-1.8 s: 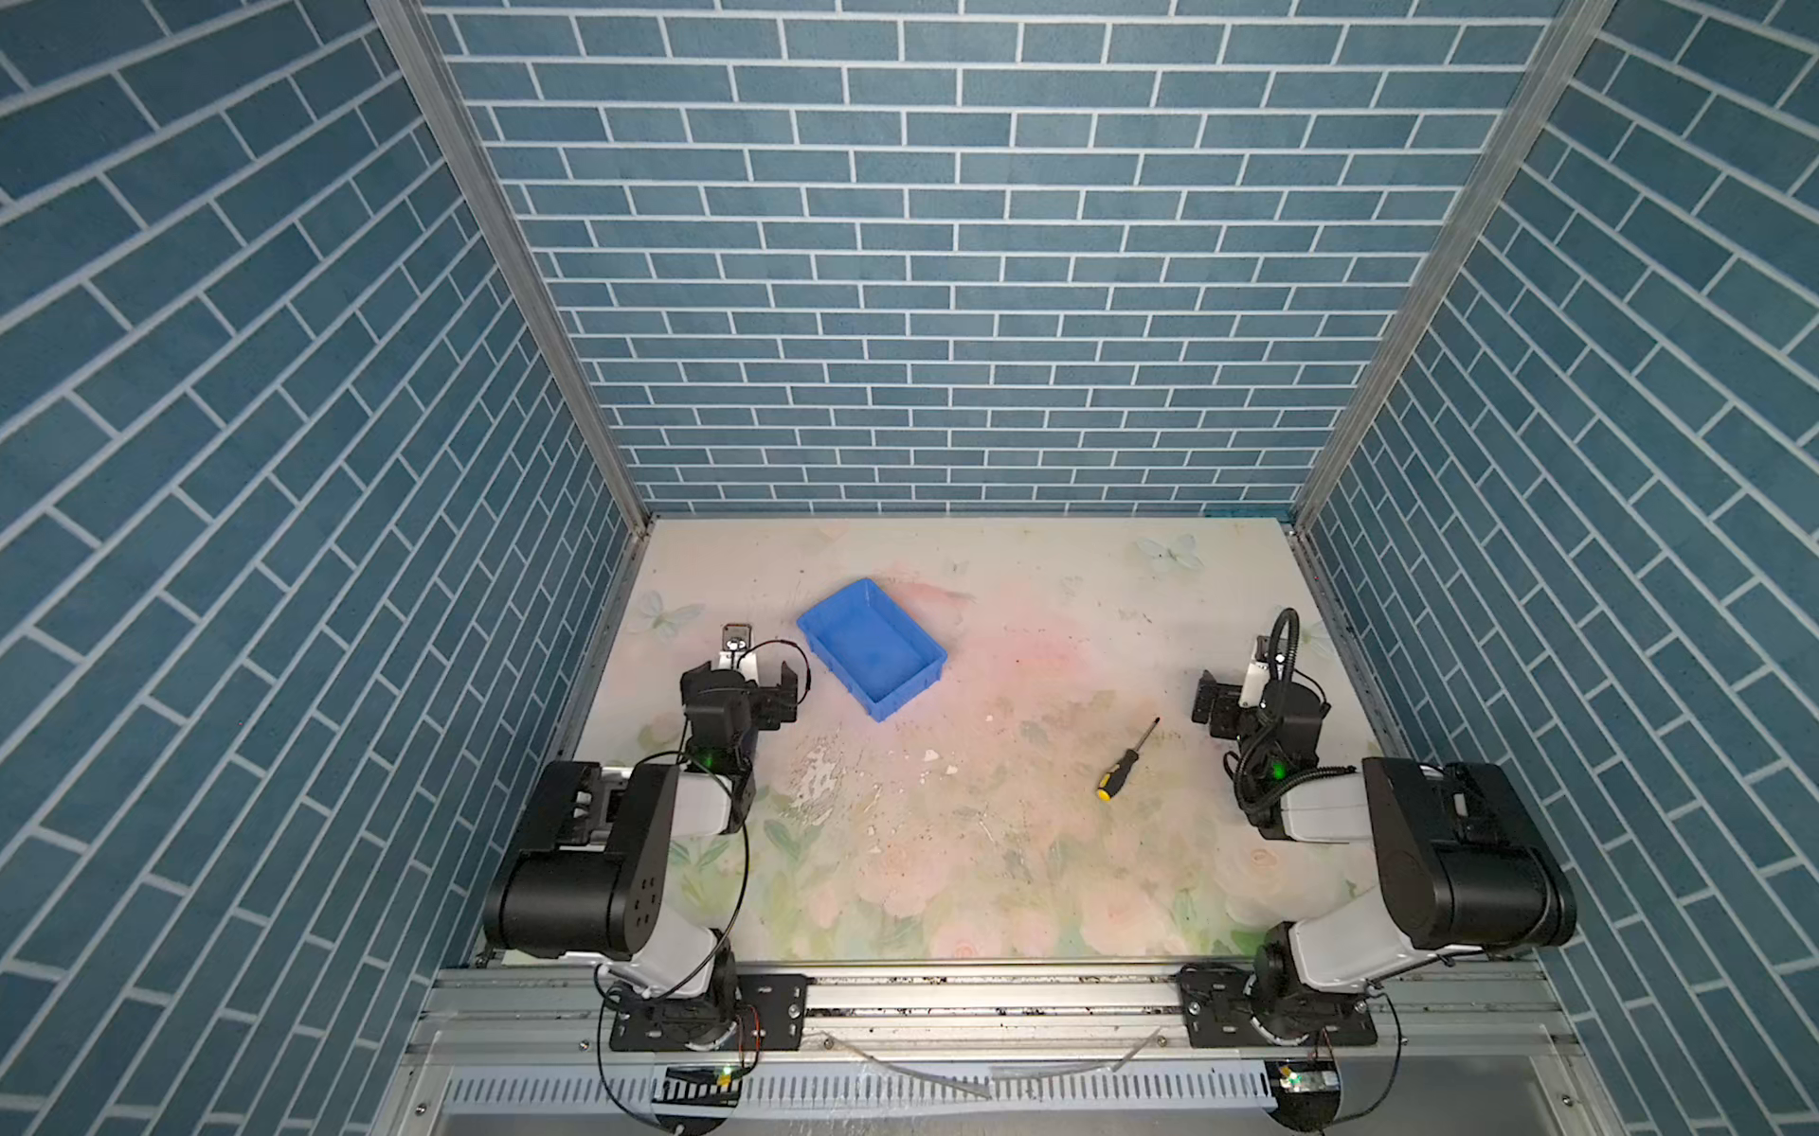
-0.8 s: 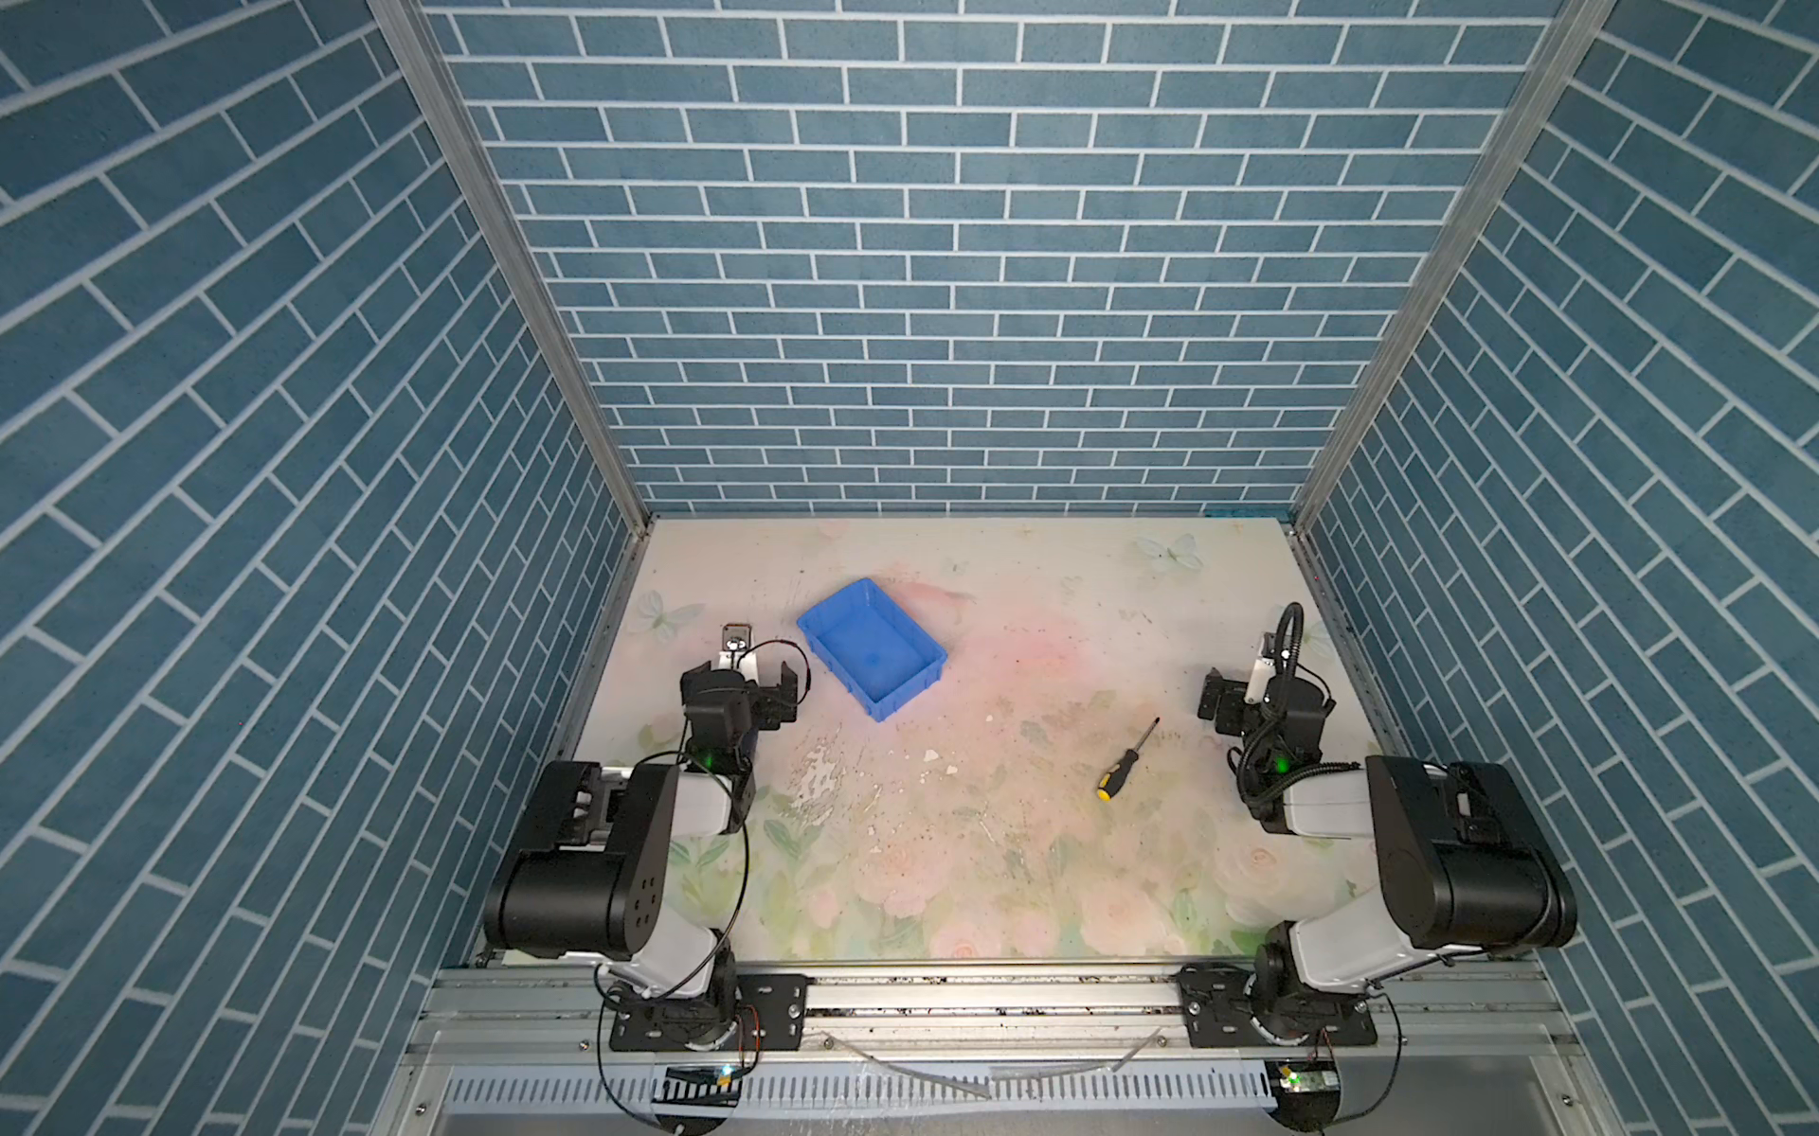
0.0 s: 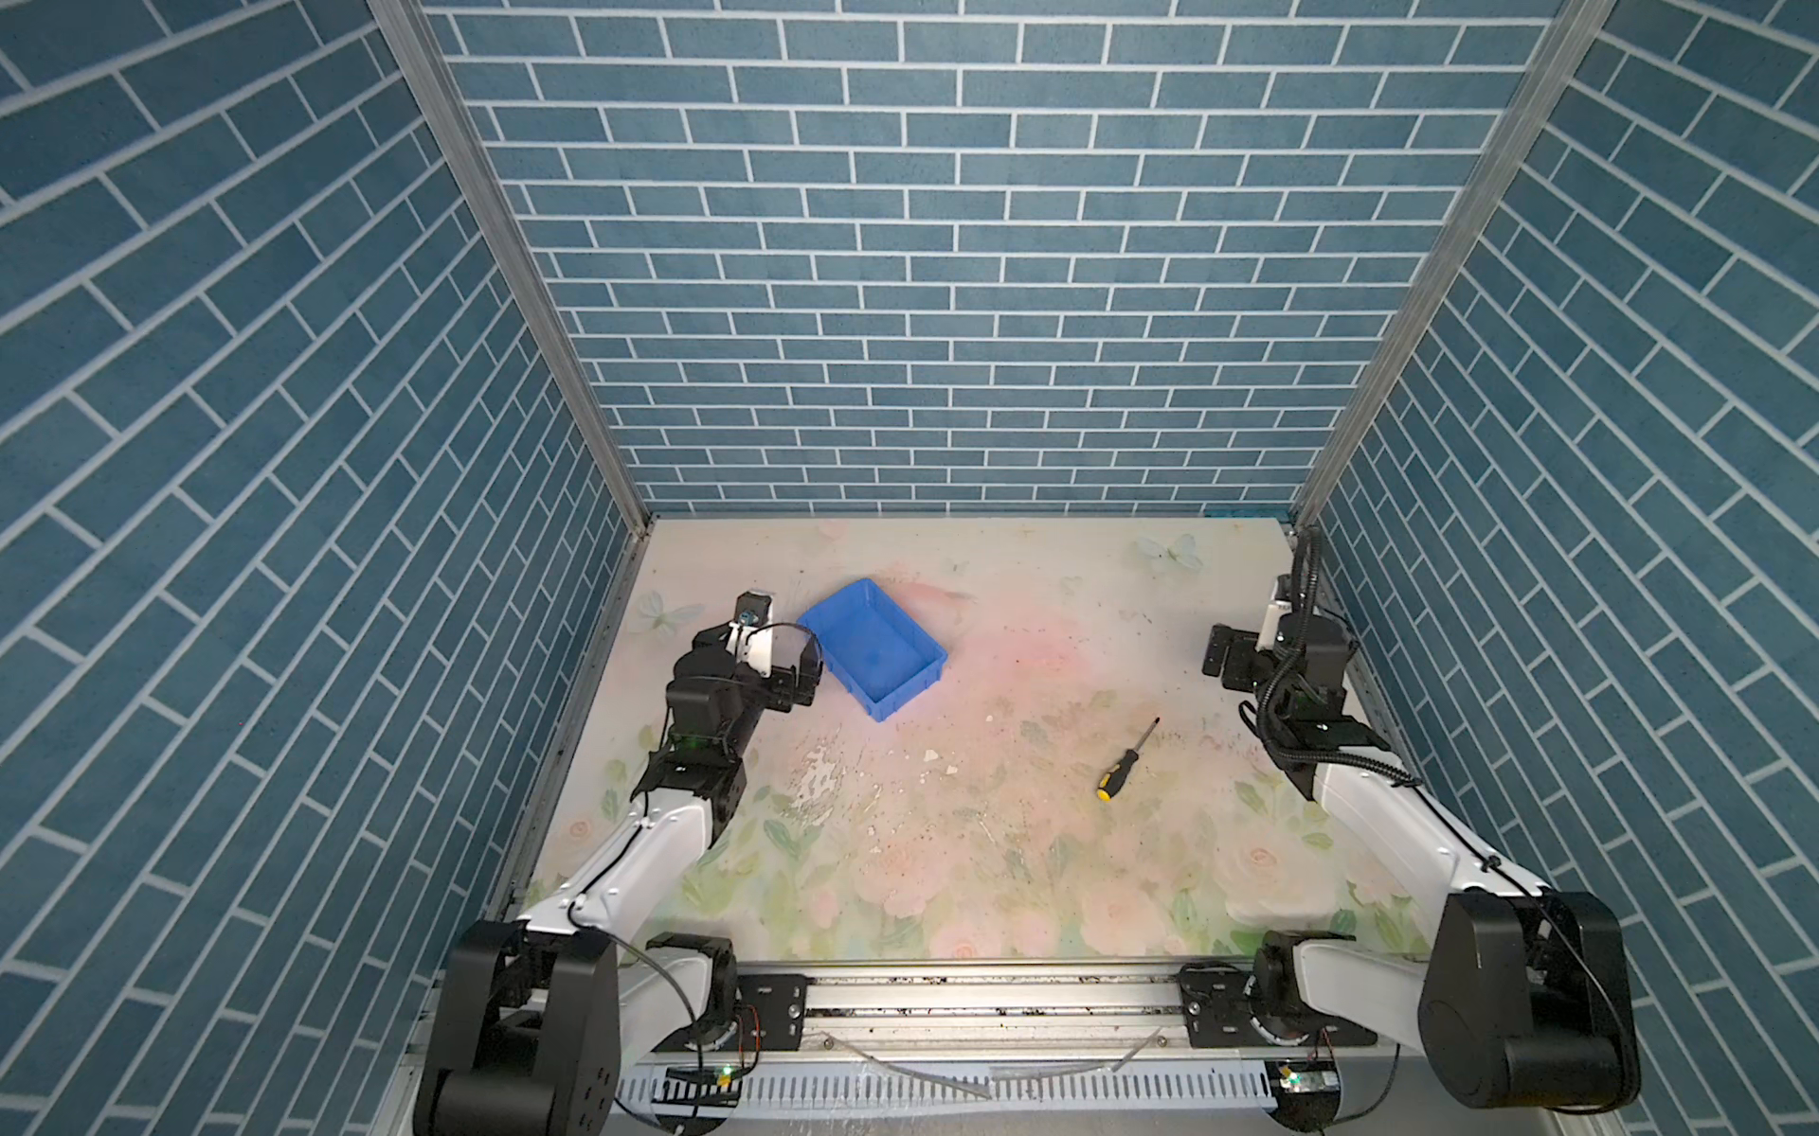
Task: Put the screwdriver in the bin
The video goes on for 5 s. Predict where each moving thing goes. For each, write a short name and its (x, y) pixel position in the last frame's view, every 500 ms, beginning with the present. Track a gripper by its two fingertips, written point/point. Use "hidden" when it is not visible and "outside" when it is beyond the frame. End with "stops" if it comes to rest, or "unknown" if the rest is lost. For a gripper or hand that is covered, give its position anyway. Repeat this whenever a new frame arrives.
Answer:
screwdriver with black and yellow handle: (1128, 761) (1128, 761) (1128, 761) (1128, 761) (1128, 761) (1128, 761) (1123, 761) (1131, 736) (1109, 654) (1078, 615) (1055, 616)
left gripper: (816, 650)/(796, 673) (932, 701)/(907, 704) (969, 744)/(939, 743) (982, 765)/(950, 762) (979, 767)/(949, 764) (978, 767)/(949, 764) (978, 767)/(949, 764) (1003, 730)/(978, 727) (1042, 679)/(1024, 668) (1062, 647)/(1050, 631) (1064, 636)/(1054, 620)
right gripper: (1214, 628)/(1236, 636) (1134, 645)/(1157, 630) (1130, 701)/(1161, 699) (1128, 728)/(1163, 736) (1132, 730)/(1163, 745) (1134, 733)/(1160, 747) (1143, 738)/(1151, 747) (1140, 719)/(1148, 724) (1111, 633)/(1120, 631) (1076, 591)/(1083, 583) (1050, 588)/(1056, 582)

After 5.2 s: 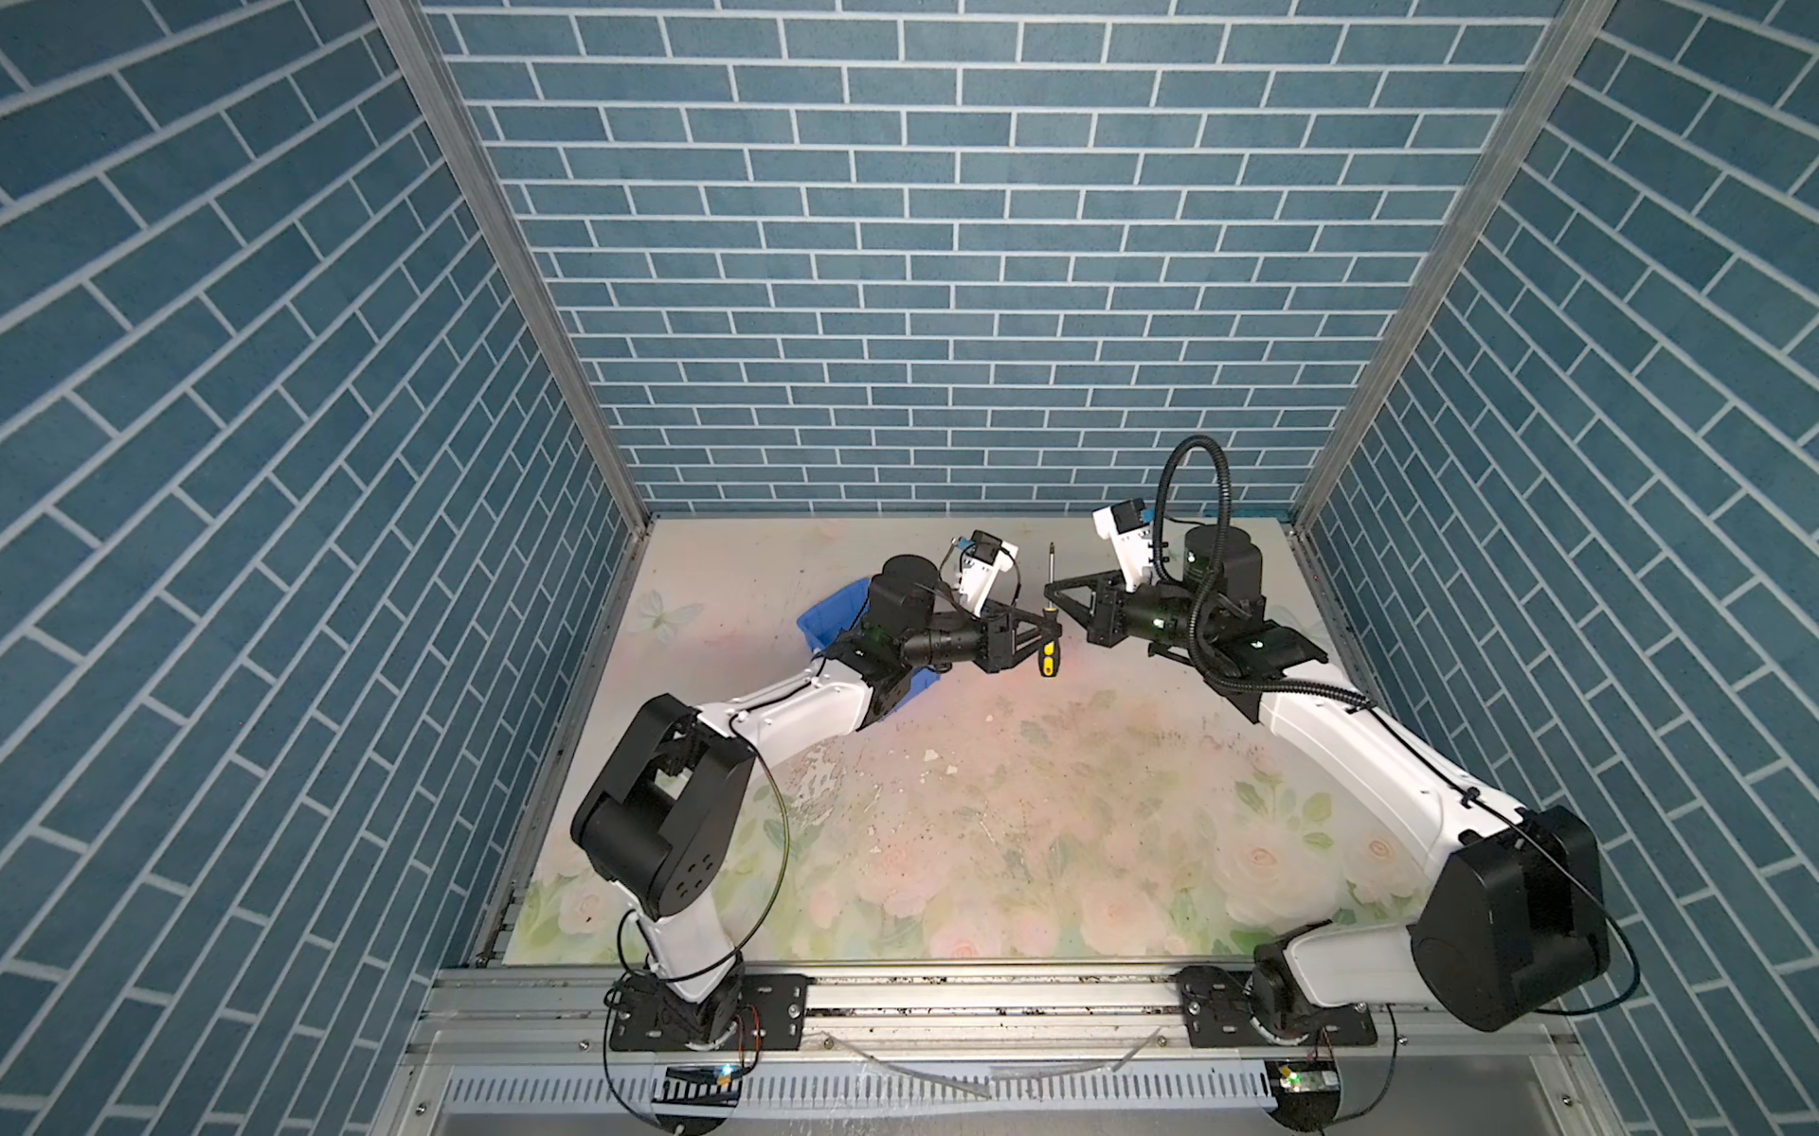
screwdriver with black and yellow handle: (1049, 619) (1043, 628) (1023, 622) (958, 615) (896, 621) (879, 635) (874, 654) stops
left gripper: (1063, 633)/(1054, 619) (1059, 631)/(1053, 620) (1037, 621)/(1033, 615) (969, 609)/(962, 605) (901, 613)/(893, 613) (882, 628)/(872, 632) (877, 642)/(864, 649) (893, 633)/(853, 652) (875, 616)/(844, 622) (816, 665)/(793, 676) (790, 682)/(767, 690)
right gripper: (1043, 591)/(1049, 585) (1034, 603)/(1041, 592) (1031, 607)/(1044, 593) (1010, 617)/(1033, 603) (970, 637)/(1000, 623) (948, 650)/(979, 636) (953, 648)/(982, 634) (968, 620)/(996, 610) (1046, 568)/(1074, 565) (1179, 630)/(1205, 633) (1214, 667)/(1236, 676)

